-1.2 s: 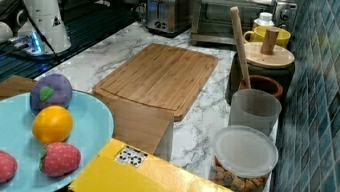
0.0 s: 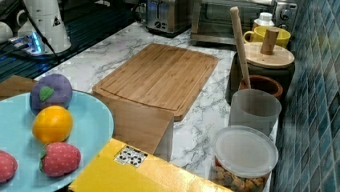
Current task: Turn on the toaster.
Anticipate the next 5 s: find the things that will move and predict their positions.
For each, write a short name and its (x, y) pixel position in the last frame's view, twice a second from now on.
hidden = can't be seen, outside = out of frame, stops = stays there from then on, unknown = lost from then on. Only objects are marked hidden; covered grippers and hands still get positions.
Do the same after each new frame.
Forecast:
toaster lever: (157, 2) (157, 2) (157, 2) (157, 2) (157, 2) (157, 2) (157, 2) (157, 5) (157, 11) (157, 15) (157, 16)

